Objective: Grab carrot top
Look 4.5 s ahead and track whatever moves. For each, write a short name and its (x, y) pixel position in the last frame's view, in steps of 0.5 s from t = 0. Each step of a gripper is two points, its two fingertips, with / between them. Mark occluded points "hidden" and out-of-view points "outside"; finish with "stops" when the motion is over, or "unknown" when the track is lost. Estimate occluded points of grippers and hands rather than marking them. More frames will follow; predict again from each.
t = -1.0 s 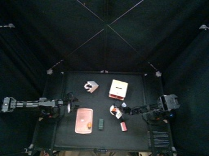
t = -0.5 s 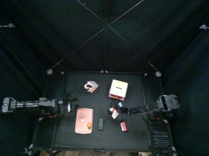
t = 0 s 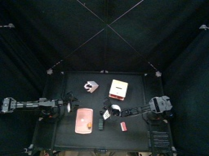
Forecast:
robot's left gripper: (81, 101)/(81, 107) (80, 100)/(81, 106) (81, 100)/(82, 106) (80, 101)/(81, 107) (81, 101)/(83, 108) (79, 108)/(83, 113) (83, 119)/(89, 124) (86, 127)/(91, 131) (86, 127)/(91, 131) (87, 125)/(93, 129)
robot's right gripper: (98, 114)/(102, 110) (94, 116)/(99, 112) (95, 114)/(101, 110) (102, 111)/(107, 107) (107, 107)/(112, 104) (111, 103)/(116, 99) (115, 101)/(120, 97) stops

